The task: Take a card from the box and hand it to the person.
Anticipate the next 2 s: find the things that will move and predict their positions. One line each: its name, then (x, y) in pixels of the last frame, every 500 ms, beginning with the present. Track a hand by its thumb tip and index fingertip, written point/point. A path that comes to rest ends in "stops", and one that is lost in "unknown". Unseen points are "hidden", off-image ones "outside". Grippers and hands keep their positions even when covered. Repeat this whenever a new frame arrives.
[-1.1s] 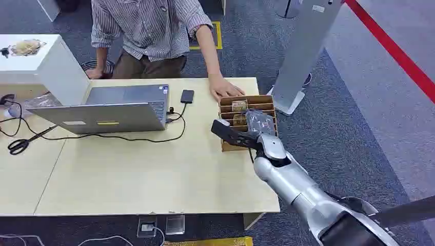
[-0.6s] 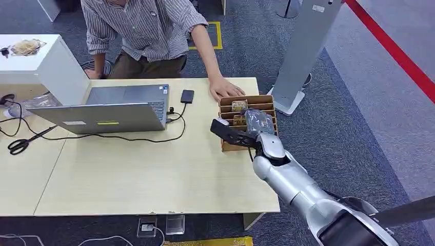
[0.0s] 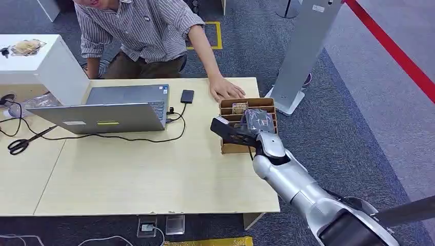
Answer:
yellowish printed card: (239, 109) (239, 108) (239, 108) (243, 94) (239, 83)
robot hand: (241, 118)/(245, 111) (241, 116)/(245, 109) (241, 114)/(245, 107) (241, 97)/(245, 91) (245, 87)/(248, 83)
human hand on the left: (97, 80)/(90, 84) (106, 65)/(98, 70) (114, 50)/(107, 56) outside outside
human hand on the right: (219, 101)/(230, 100) (218, 100)/(226, 102) (217, 99)/(221, 104) (216, 73)/(234, 88) (225, 74)/(221, 85)

